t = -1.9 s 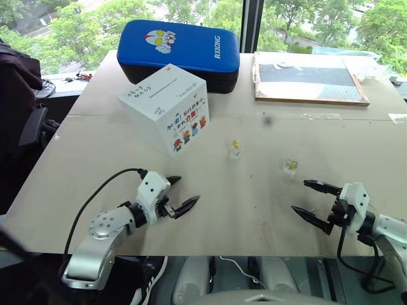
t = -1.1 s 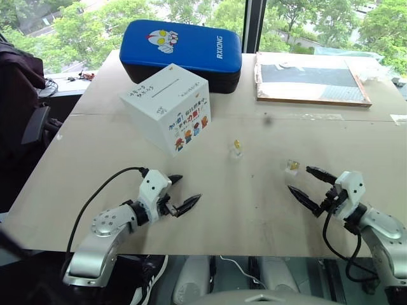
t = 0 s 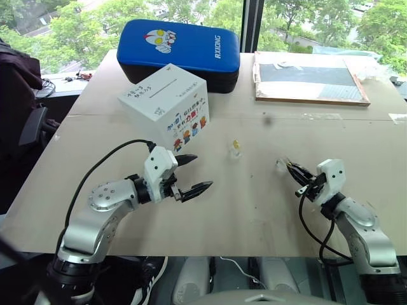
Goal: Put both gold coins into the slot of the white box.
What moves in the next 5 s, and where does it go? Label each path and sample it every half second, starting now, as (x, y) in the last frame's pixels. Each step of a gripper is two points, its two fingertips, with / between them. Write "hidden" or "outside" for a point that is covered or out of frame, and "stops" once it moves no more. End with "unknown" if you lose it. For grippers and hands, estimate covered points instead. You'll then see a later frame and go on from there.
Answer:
gold coin: (289, 164) (272, 153) (256, 142) (242, 133) (227, 123) (173, 78) (157, 75) (151, 85) hidden hidden hidden
left gripper: (198, 156)/(213, 182) (213, 145)/(222, 163) (228, 134)/(232, 145) (240, 125)/(239, 130) (224, 115)/(222, 120) (172, 69)/(171, 74) (157, 67)/(156, 71) (153, 78)/(153, 82) (156, 93)/(157, 101) (161, 111)/(166, 128) (164, 134)/(169, 152)
right gripper: (288, 162)/(286, 165) (271, 150)/(271, 154) (254, 138)/(255, 143) (241, 129)/(243, 134) (251, 123)/(247, 126) (273, 106)/(258, 121) (273, 103)/(255, 124) (266, 106)/(248, 128) (258, 116)/(238, 135) (246, 130)/(225, 143) (234, 138)/(227, 142)

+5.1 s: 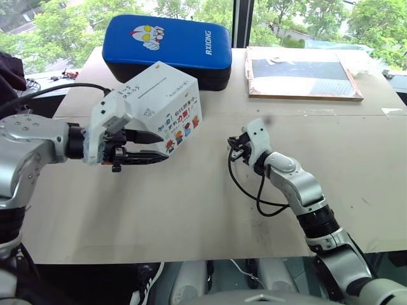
gold coin: hidden hidden (225, 84) (218, 83) (210, 81) (207, 77) (207, 71) (204, 73) (200, 74) (200, 76) (198, 83)
left gripper: (164, 139)/(169, 156) (182, 110)/(185, 123) (199, 73)/(197, 82) (202, 71)/(201, 81) (205, 69)/(204, 80) (203, 68)/(203, 79) (195, 68)/(196, 76) (193, 64)/(198, 74) (193, 62)/(198, 79) (196, 68)/(196, 76) (198, 77)/(199, 83)
right gripper: (231, 139)/(228, 141) (230, 107)/(228, 111) (226, 76)/(226, 82) (218, 72)/(217, 80) (210, 69)/(209, 78) (208, 65)/(207, 74) (210, 59)/(209, 66) (206, 61)/(206, 68) (202, 62)/(202, 69) (200, 65)/(201, 72) (195, 62)/(198, 75)

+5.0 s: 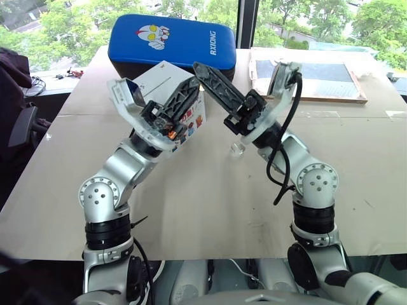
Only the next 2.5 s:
gold coin: (198, 83) (160, 41) (156, 72) (150, 86) hidden hidden
left gripper: (198, 77)/(199, 83) (158, 34)/(156, 42) (158, 68)/(156, 72) (153, 81)/(152, 85) (142, 76)/(162, 92) (186, 118)/(198, 138)
right gripper: (195, 62)/(198, 75) (222, 91)/(205, 100) (217, 92)/(199, 117) (215, 93)/(197, 125) (214, 95)/(196, 128) (272, 143)/(256, 165)

